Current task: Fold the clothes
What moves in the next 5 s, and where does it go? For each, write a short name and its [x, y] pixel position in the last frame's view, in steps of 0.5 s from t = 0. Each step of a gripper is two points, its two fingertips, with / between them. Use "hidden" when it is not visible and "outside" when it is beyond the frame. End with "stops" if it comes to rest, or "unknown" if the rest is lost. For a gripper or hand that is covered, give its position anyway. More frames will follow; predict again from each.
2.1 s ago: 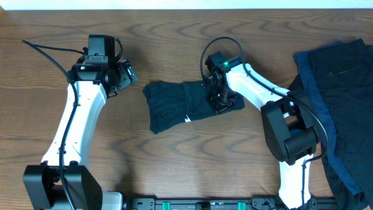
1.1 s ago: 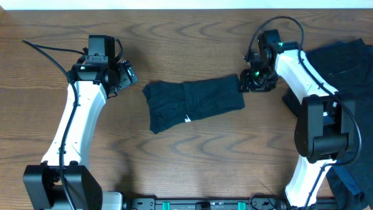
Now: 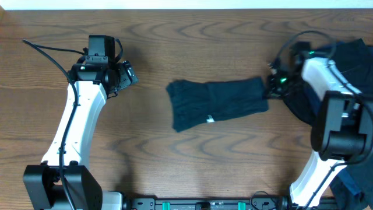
black garment with white logo: [214, 101] [229, 99] [218, 103] [210, 105] [205, 107] stops
robot's left gripper: [98, 89]/[125, 76] [98, 89]/[125, 77] [98, 89]/[125, 76] [98, 89]/[125, 76] [120, 88]/[128, 84] [162, 97]/[163, 97] [181, 104]/[181, 104] [184, 110]/[184, 110] [184, 109]/[185, 109] stops
robot's right gripper: [265, 96]/[265, 96] [270, 76]/[270, 76] [229, 83]/[229, 83] [211, 92]/[211, 92] [207, 91]/[207, 91] [209, 89]/[209, 89] [209, 89]/[209, 89] [209, 90]/[209, 90] [208, 93]/[208, 93] [199, 98]/[199, 98] [196, 99]/[196, 99]

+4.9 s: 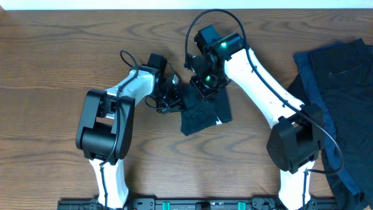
black garment with white logo: [203, 107] [202, 107] [202, 107] [202, 107] [202, 107] [202, 107] [202, 107] [202, 108] [198, 109] [194, 110] [190, 111]
robot's left gripper: [183, 109]/[184, 108] [178, 93]/[179, 93] [169, 95]/[170, 94] [176, 98]/[182, 97] [183, 102]/[192, 100] [182, 103]/[192, 102] [183, 105]/[191, 104] [187, 105]/[188, 105] [183, 101]/[183, 101] [177, 110]/[177, 110] [172, 111]/[173, 111]
robot's right gripper: [197, 97]/[197, 97] [191, 103]/[191, 102] [183, 106]/[194, 100] [213, 87]/[226, 83] [225, 80]/[239, 78] [225, 80]/[240, 78] [225, 80]/[240, 77] [226, 80]/[240, 77] [228, 81]/[232, 80] [221, 81]/[221, 81] [208, 86]/[208, 86]

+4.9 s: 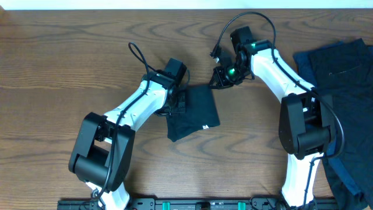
robot's left gripper: [172, 111]/[173, 111] [171, 112]/[174, 112] [166, 114]/[175, 114] [165, 94]/[180, 94] [168, 96]/[178, 96] [168, 97]/[177, 98] [161, 90]/[177, 90] [170, 86]/[170, 86] [166, 99]/[184, 102] [161, 96]/[180, 106] [171, 106]/[172, 106]
robot's right gripper: [209, 86]/[209, 86] [207, 90]/[207, 90] [206, 91]/[207, 91] [201, 91]/[201, 91] [209, 111]/[209, 111] [209, 122]/[209, 122] [207, 101]/[212, 102] [235, 68]/[259, 74] [250, 67]/[275, 73] stops

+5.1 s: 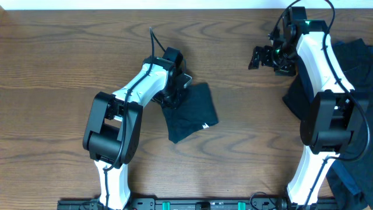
black garment with white logo: [188, 111] [143, 85] [86, 79] [85, 76] stops
robot's left gripper: [170, 105]/[171, 106] [119, 88]/[120, 88] [70, 90]/[72, 89] [70, 86]/[72, 84] [69, 86]/[74, 82] [66, 86]/[78, 77] [65, 75]/[71, 71] [87, 89]/[91, 86] [72, 72]/[86, 62] [63, 67]/[86, 52] [63, 67]/[86, 52]

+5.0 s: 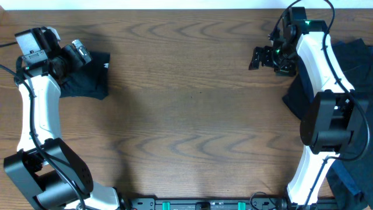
robot's right gripper: [251, 67]/[276, 73] outside [328, 99]/outside [291, 106]/[331, 101] [283, 109]/[316, 109] [280, 111]/[310, 113] [281, 113]/[310, 118] stops

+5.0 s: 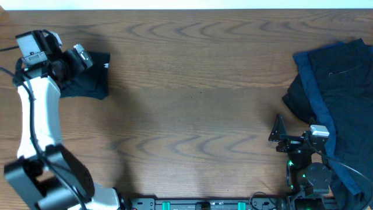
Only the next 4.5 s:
robot's left gripper: [64, 74]/[87, 58] [51, 71]/[86, 58] [107, 102]/[137, 100] [110, 116]/[138, 113] [106, 121]/[134, 117] [100, 120]/[130, 117] stops

